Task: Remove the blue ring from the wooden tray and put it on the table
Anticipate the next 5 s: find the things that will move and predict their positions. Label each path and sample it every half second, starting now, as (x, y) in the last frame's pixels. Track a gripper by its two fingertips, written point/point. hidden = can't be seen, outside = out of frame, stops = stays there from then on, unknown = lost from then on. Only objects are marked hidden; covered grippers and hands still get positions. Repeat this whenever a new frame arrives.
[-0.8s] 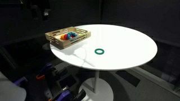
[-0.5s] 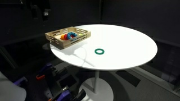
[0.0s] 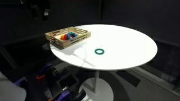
gripper: (45, 21)/(36, 19) (45, 21)/(36, 19) (45, 21)/(36, 19) (49, 21)/(40, 19) (58, 18)/(49, 16) (67, 19)/(58, 17) (71, 26)/(64, 23) (72, 28)/(65, 25) (72, 28)/(65, 25) (73, 31)/(66, 27) (73, 34)/(67, 31)

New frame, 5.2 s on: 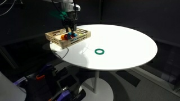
blue ring: (72, 36) (72, 36) (76, 32) (80, 27) (85, 24) (92, 31) (96, 39) (97, 45) (93, 47) (90, 49) (90, 49)
gripper: (73, 35)/(67, 32) (72, 36)/(68, 34) (72, 30)/(70, 29) (75, 22)/(72, 20) (83, 22)/(81, 21) (91, 29)/(88, 28) (95, 37)/(92, 36) (97, 43)/(93, 41) (98, 42)/(90, 38) (88, 38)/(80, 34) (80, 30)/(73, 26)

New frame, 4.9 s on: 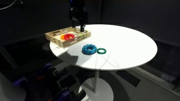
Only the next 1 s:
gripper: (82, 32)/(74, 28) (77, 22)/(69, 19) (73, 12)/(65, 11)

